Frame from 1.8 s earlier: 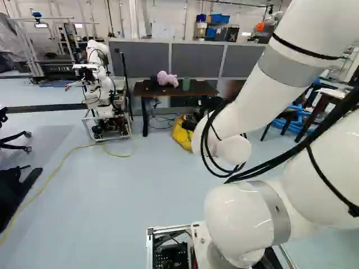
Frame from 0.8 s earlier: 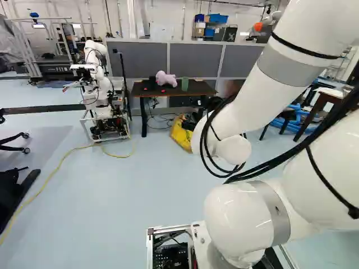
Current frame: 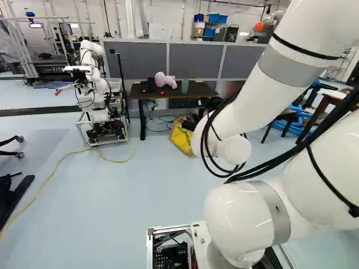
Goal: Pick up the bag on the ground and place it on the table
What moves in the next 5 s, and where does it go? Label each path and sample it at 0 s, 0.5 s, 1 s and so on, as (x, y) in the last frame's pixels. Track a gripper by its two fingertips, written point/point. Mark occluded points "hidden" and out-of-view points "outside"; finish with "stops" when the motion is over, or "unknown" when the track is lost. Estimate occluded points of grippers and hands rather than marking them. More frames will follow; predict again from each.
tote bag with yellow lemon print: (184, 137) (185, 140) (184, 143) (177, 149) (178, 156) (178, 164) (179, 171) (179, 175) stops

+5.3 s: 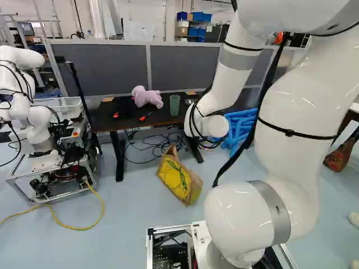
robot's right gripper: (182, 127)/(203, 126) (181, 132)/(201, 131) (180, 137)/(199, 136) (179, 140)/(197, 139) (177, 144)/(195, 142) (177, 150)/(194, 147) (177, 156)/(192, 149) (178, 160)/(192, 152) (178, 163)/(192, 155) (179, 166)/(192, 158) (180, 169)/(192, 161)

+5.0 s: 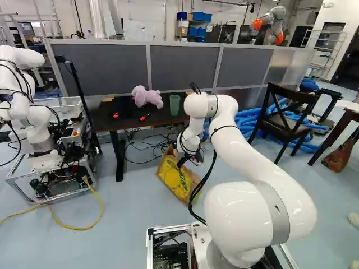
tote bag with yellow lemon print: (179, 177) (179, 177) (179, 177) (180, 177) (181, 177) (182, 178) (183, 180) (184, 181) (186, 183) stops
robot's right gripper: (180, 169)/(192, 161) (178, 171)/(190, 163) (176, 173)/(188, 165) (179, 172)/(184, 168) (181, 170)/(182, 170) (182, 171)/(182, 171) (182, 171)/(183, 171) (183, 172)/(184, 172) (185, 175)/(185, 175) (186, 178)/(187, 177) (187, 175)/(187, 174)

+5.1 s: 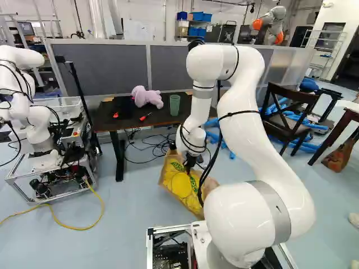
tote bag with yellow lemon print: (188, 184) (190, 183) (192, 181) (194, 178) (196, 174) (198, 169) (201, 165) (203, 161) (204, 156) (205, 152) (206, 148)
robot's right gripper: (187, 174)/(188, 174) (188, 171)/(189, 171) (190, 169)/(190, 169) (191, 167)/(192, 166) (193, 163)/(193, 163) (194, 160)/(195, 159) (197, 156)/(197, 156) (199, 152)/(200, 152) (200, 148)/(201, 147) (201, 143)/(202, 143) (201, 139)/(202, 139)

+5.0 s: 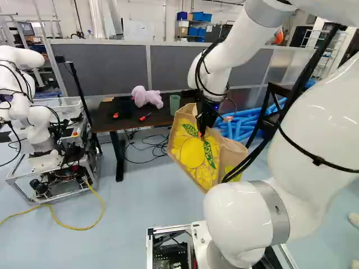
tote bag with yellow lemon print: (206, 148) (206, 144) (209, 140) (211, 136) (214, 131) (217, 126) (220, 122) (222, 120) stops
robot's right gripper: (201, 139)/(202, 139) (202, 134)/(203, 134) (203, 129)/(204, 129) (205, 123)/(206, 123) (207, 117)/(208, 117) (209, 110)/(210, 110) (211, 104)/(212, 103) stops

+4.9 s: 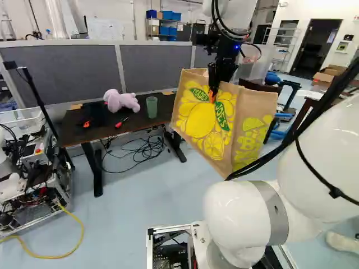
tote bag with yellow lemon print: (223, 120) (222, 121) (222, 121) (223, 120) (222, 120) (223, 121) (223, 121) (222, 121) (221, 119) (220, 118) (217, 114)

